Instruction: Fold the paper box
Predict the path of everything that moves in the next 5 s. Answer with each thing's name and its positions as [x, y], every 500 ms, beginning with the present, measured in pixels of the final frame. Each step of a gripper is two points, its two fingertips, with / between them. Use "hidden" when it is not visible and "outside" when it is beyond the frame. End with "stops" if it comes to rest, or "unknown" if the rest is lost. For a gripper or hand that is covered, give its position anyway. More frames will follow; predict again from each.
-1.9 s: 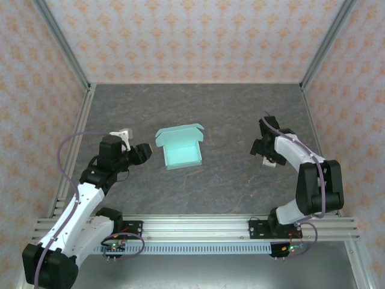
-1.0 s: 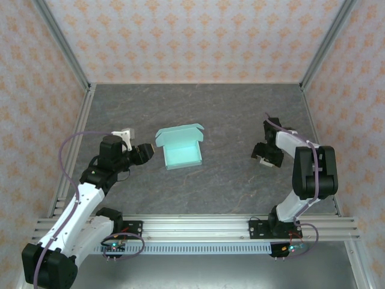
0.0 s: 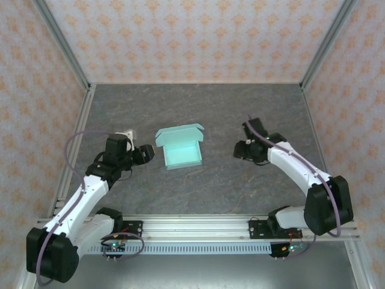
robot's left gripper: [141, 152]/[152, 150] [136, 153]/[147, 149] [135, 152]/[146, 149] [134, 152]/[146, 148] [135, 152]/[147, 148] [140, 149]/[153, 147] [143, 142]/[157, 144] [149, 139]/[162, 142] [153, 138]/[161, 141] [155, 137]/[162, 139] [157, 137]/[161, 138]
robot's right gripper: [239, 153]/[250, 155] [187, 157]/[198, 156] [177, 155]/[188, 153] [179, 157]/[191, 155] [180, 155]/[194, 153] [200, 139]/[215, 134] [202, 136]/[213, 129] [200, 136]/[208, 130] [199, 135]/[204, 132] [199, 137]/[201, 135] [199, 137]/[200, 136]

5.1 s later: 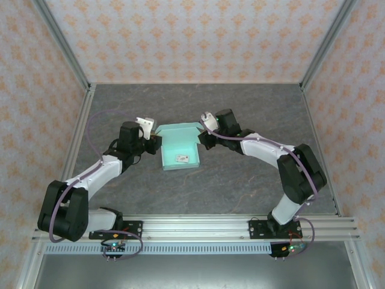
mint green paper box: [180, 146] [183, 143] [187, 140] [191, 138] [194, 139] [196, 141] [197, 142] [197, 143] [194, 141] stops
small white packet: [182, 158] [186, 155] [190, 152] [193, 149] [195, 149] [196, 149] hidden hidden [194, 150] stops
robot's left gripper: [157, 137]/[161, 138] [161, 138]/[163, 138] [166, 135]/[166, 135] [173, 130]/[174, 130] [175, 132]/[175, 132] [177, 136]/[177, 136] [177, 139]/[178, 139] [177, 142]/[179, 141] [173, 140]/[184, 139] [166, 135]/[179, 137] [163, 131]/[174, 134]
robot's right gripper: [199, 137]/[200, 136] [199, 134]/[199, 134] [202, 130]/[202, 130] [207, 127]/[207, 127] [208, 130]/[208, 130] [208, 130]/[208, 130] [209, 132]/[209, 132] stops

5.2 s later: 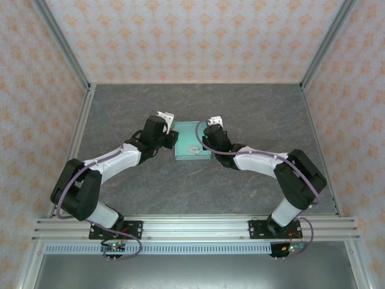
mint green paper box: [193, 141] [193, 141] [193, 141] [196, 141] [197, 142] [198, 143] [198, 145] stops
robot's left gripper: [168, 131]/[175, 133] [173, 132]/[175, 133] [175, 133]/[175, 133] [178, 135]/[178, 135] [179, 136]/[179, 136] [179, 139]/[179, 139] [179, 141]/[179, 141] [179, 142]/[180, 142] [180, 144]/[180, 144] stops
robot's right gripper: [210, 133]/[210, 133] [210, 133]/[210, 133] [210, 133]/[210, 133] [211, 133]/[212, 133] [212, 134]/[212, 134] [212, 135]/[212, 135] [213, 137]/[213, 137] [213, 139]/[213, 139] [213, 140]/[213, 140] stops

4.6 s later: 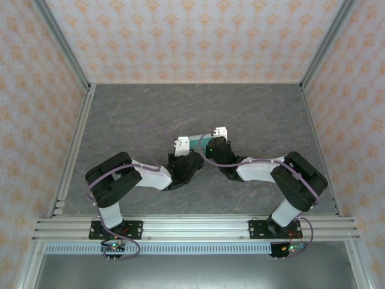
robot's left gripper: [180, 144]/[180, 144] [180, 147]/[180, 147] [180, 147]/[180, 147] [180, 147]/[180, 147] [180, 147]/[180, 147] [179, 148]/[179, 148] [179, 148]/[179, 148] [173, 152]/[179, 152] [170, 155]/[180, 157] [169, 161]/[181, 165] [163, 146]/[175, 147]
robot's right gripper: [214, 141]/[214, 141] [214, 143]/[214, 143] [214, 144]/[216, 144] [217, 152]/[225, 151] [223, 137]/[234, 137] [209, 131]/[219, 135] [209, 136]/[218, 140] [209, 136]/[217, 139] [208, 137]/[216, 140] [208, 138]/[215, 141] [207, 141]/[215, 142]

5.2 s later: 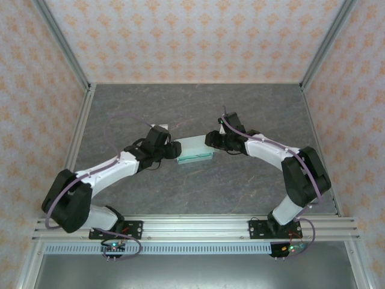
mint green paper box: [195, 149] [195, 150] [195, 151] [195, 151] [195, 152] [196, 153] [199, 156] stops
robot's left gripper: [166, 147]/[178, 147] [170, 149]/[181, 149] [173, 153]/[182, 152] [170, 143]/[182, 143] [177, 130]/[189, 131] [182, 141]/[193, 143] [180, 149]/[190, 150] [183, 146]/[192, 147] [182, 155]/[191, 155] [183, 149]/[193, 150] [183, 148]/[193, 149]
robot's right gripper: [207, 141]/[215, 142] [208, 144]/[215, 146] [208, 147]/[215, 148] [210, 142]/[219, 143] [207, 164]/[218, 164] [210, 164]/[220, 164] [212, 165]/[222, 166] [208, 164]/[215, 168] [208, 157]/[214, 161] [209, 160]/[216, 164] [210, 161]/[213, 163]

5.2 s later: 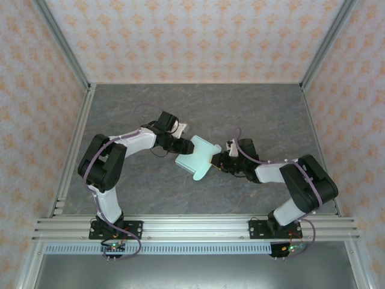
mint green paper box: [197, 157] [196, 157] [197, 155] [199, 154] [199, 154] [200, 154] [199, 152] [199, 151] [199, 148] [199, 146] [199, 143]
robot's left gripper: [183, 150]/[193, 151] [183, 150]/[189, 150] [185, 150]/[190, 150] [187, 149]/[192, 149] [187, 148]/[193, 148] [188, 148]/[193, 148] [188, 147]/[193, 148] [188, 147]/[192, 147] [187, 146]/[191, 146] [189, 145]/[192, 144] [192, 147]/[195, 146]
robot's right gripper: [210, 161]/[212, 162] [210, 159]/[210, 159] [211, 156]/[211, 156] [212, 154]/[212, 154] [212, 153]/[212, 153] [212, 152]/[212, 152] [211, 150]/[211, 150] [210, 148]/[210, 148] [208, 144]/[208, 144] [207, 140]/[207, 140] [201, 137]/[201, 137]

